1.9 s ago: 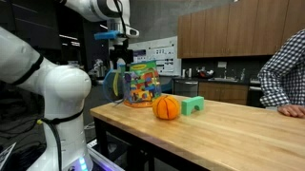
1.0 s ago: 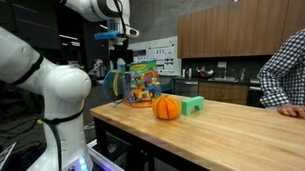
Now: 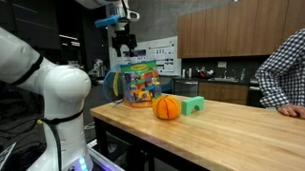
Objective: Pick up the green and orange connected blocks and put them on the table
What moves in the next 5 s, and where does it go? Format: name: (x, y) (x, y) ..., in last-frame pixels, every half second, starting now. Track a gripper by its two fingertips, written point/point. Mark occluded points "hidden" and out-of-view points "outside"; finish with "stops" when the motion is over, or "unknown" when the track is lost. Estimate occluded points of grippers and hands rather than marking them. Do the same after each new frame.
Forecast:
gripper: (132, 58)/(120, 58) (140, 41)/(128, 43) (145, 28)/(132, 32) (144, 25)/(132, 30) (140, 30)/(128, 35) (140, 38)/(128, 42) (140, 41)/(129, 44) (141, 45)/(129, 48) (143, 55)/(132, 57) (142, 58)/(130, 60) (139, 62)/(128, 65)

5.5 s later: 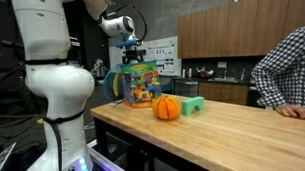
gripper: (140, 68)/(129, 70) (141, 70)/(130, 73) (142, 71)/(137, 72) (142, 69)/(139, 71) (142, 66)/(139, 67) (143, 55)/(140, 57) (147, 46)/(144, 48) (149, 44)/(143, 47) (151, 44)/(140, 49) (151, 46)/(139, 51) (150, 48)/(138, 53)

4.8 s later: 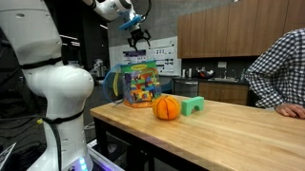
green and orange connected blocks: hidden hidden hidden hidden hidden hidden hidden (148, 70) (148, 69) (149, 64) (154, 57)
gripper: (150, 47)/(138, 52) (150, 51)/(139, 55) (151, 56)/(140, 61) (152, 59)/(141, 63) (154, 61)/(143, 65) (155, 60)/(144, 65) (154, 62)/(143, 67) (152, 65)/(145, 68) (151, 66)/(147, 68) (151, 62)/(146, 64) (155, 53)/(150, 56)

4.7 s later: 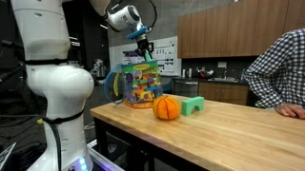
green and orange connected blocks: (150, 62) (155, 55) (161, 50) (168, 49) (172, 54) (176, 62) (170, 71) (163, 75) (162, 77) (163, 79) (164, 81)
clear bag of colorful blocks: (139, 84) (144, 84) (146, 85) (146, 85) (146, 85) (146, 85) (144, 85) (140, 85) stops
gripper: (152, 59)/(147, 61) (157, 51)/(152, 54) (163, 41)/(157, 44) (171, 37)/(165, 40) (173, 45)/(167, 48) (179, 54)/(173, 56) (171, 64)/(166, 66) (163, 69)/(158, 70) (163, 70)/(158, 71) (166, 72)/(161, 72) (168, 75)/(163, 74)

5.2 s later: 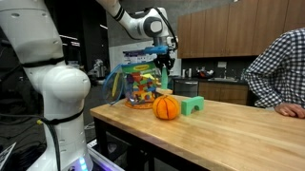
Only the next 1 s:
green and orange connected blocks: (164, 82) (171, 93) (166, 95)

